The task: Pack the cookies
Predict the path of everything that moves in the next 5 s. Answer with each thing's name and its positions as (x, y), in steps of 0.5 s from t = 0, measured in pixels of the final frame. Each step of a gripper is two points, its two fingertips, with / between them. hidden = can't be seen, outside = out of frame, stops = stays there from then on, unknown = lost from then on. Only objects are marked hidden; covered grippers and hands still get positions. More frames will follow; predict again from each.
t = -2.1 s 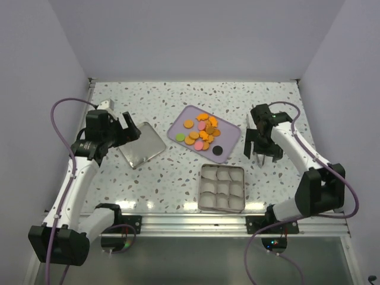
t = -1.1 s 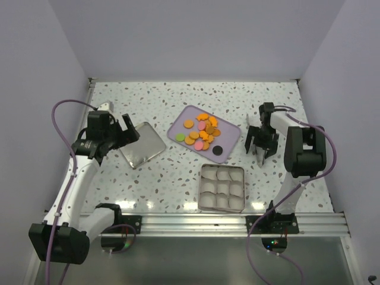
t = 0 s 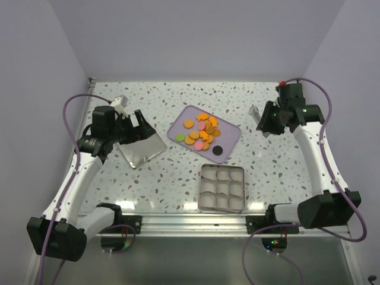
metal tongs: (260, 121) (237, 130) (226, 132) (222, 131) (220, 131) (222, 128) (229, 135) (233, 160) (230, 172) (224, 185) (218, 211)
round orange cookie: (210, 129) (210, 129) (210, 129) (210, 129) (209, 129) (211, 123) (213, 125) (212, 149) (210, 167) (208, 172) (208, 173)
robot's right gripper: (258, 129)/(264, 131) (236, 139)/(242, 141) (227, 138)/(235, 140) (223, 139)/(231, 140) (220, 138)/(227, 138) (221, 134)/(227, 134) (236, 141)/(243, 142) (237, 169)/(243, 169) (238, 180)/(245, 179) (236, 174)/(246, 173) (232, 173)/(244, 171)

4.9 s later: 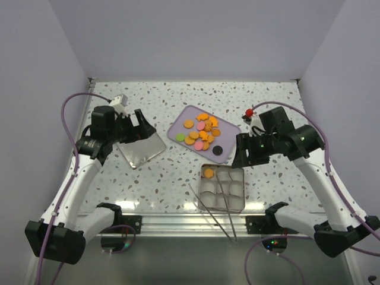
metal tongs: (218, 208) (217, 220) (217, 221) (217, 222) (215, 223) (204, 194) (195, 168) (191, 156) (193, 146) (198, 145) (189, 151)
robot's left gripper: (138, 133)/(155, 129) (171, 152)/(187, 156) (168, 173)/(185, 180) (165, 170)/(182, 175) (160, 171)/(178, 176) (160, 157)/(179, 162) (167, 148)/(185, 153) (170, 147)/(176, 148) (172, 133)/(172, 133) (168, 133)/(168, 133) (176, 133)/(176, 133)
robot's right gripper: (233, 166)/(244, 164) (223, 189)/(240, 183) (213, 196)/(230, 188) (206, 194)/(220, 187) (209, 194)/(210, 193) (209, 177)/(209, 177) (197, 130)/(197, 130) (204, 125)/(204, 125) (222, 119)/(222, 119) (233, 118)/(233, 118) (214, 120)/(233, 122)

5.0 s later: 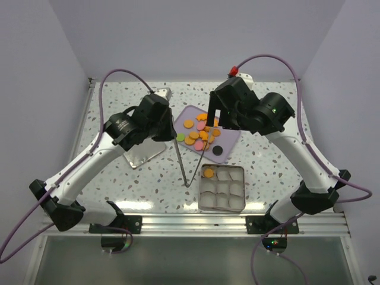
metal tongs: (189, 151) (186, 129) (182, 95) (173, 96) (172, 94) (174, 93) (180, 94) (194, 92) (198, 113) (195, 129) (197, 137)
robot's left gripper: (176, 134)/(176, 134) (172, 112)/(172, 112) (174, 75)/(174, 75) (169, 75)/(169, 75) (171, 72)/(171, 72) (171, 71)/(171, 71) (174, 75)/(170, 74) (165, 87)/(166, 83) (152, 122)/(163, 117) (150, 129)/(162, 125) (150, 130)/(162, 125)
robot's right gripper: (211, 119)/(235, 122) (206, 110)/(228, 109) (177, 112)/(195, 104) (177, 106)/(193, 97) (168, 113)/(181, 105) (167, 114)/(176, 109) (168, 113)/(173, 110) (183, 99)/(191, 97) (192, 124)/(200, 123) (190, 138)/(199, 136) (192, 150)/(202, 149)

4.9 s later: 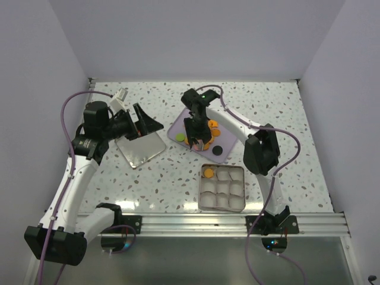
metal tongs: (197, 136) (198, 143) (198, 145) (197, 143) (195, 132) (209, 138) (232, 170) (236, 184) (235, 186) (232, 175) (215, 151)
round orange cookie: hidden hidden hidden hidden hidden hidden (226, 156) (225, 169) (223, 173) (225, 175) (226, 176)
robot's right gripper: (192, 147)/(201, 146) (193, 153)/(204, 151) (194, 157)/(205, 156) (191, 155)/(200, 155) (188, 143)/(196, 143) (206, 144)/(214, 144) (228, 180)/(237, 181) (232, 197)/(241, 198) (230, 196)/(239, 197) (225, 186)/(236, 187) (208, 161)/(219, 162)

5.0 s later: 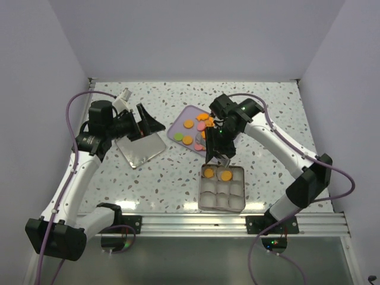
metal tongs: (213, 149) (215, 151) (216, 149) (215, 148) (215, 148) (212, 143) (212, 140) (214, 145) (212, 147) (211, 143) (210, 136)
orange fish-shaped cookie: (205, 135) (205, 135) (205, 135) (205, 135) (205, 135) (205, 135) hidden (205, 135) (204, 134) (202, 130) (201, 120)
round orange cookie: (205, 145) (205, 145) (205, 145) (205, 145) (205, 145) (205, 145) hidden (202, 144) (200, 145) (196, 145) (196, 144)
robot's right gripper: (207, 162)/(218, 162) (209, 167)/(219, 167) (210, 163)/(219, 164) (207, 162)/(215, 163) (207, 162)/(215, 164) (203, 155)/(210, 156) (205, 154)/(214, 156) (208, 157)/(221, 158) (207, 160)/(219, 161) (207, 157)/(211, 157) (204, 146)/(208, 146)

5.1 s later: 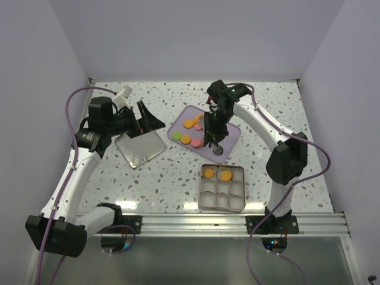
metal tongs: (210, 135) (232, 147) (249, 172) (253, 188) (252, 195) (251, 193) (241, 176) (225, 157) (216, 143) (214, 136) (214, 139)
orange fish-shaped cookie: (201, 118) (218, 121) (235, 140) (241, 159) (240, 167) (238, 169) (235, 173) stops
robot's right gripper: (205, 146)/(209, 146) (224, 153)/(228, 154) (242, 183)/(246, 184) (245, 199)/(249, 200) (244, 205)/(248, 206) (242, 203)/(249, 204) (238, 189)/(244, 191) (217, 168)/(225, 170) (207, 153)/(216, 154) (210, 150)/(220, 150) (210, 153)/(221, 152)

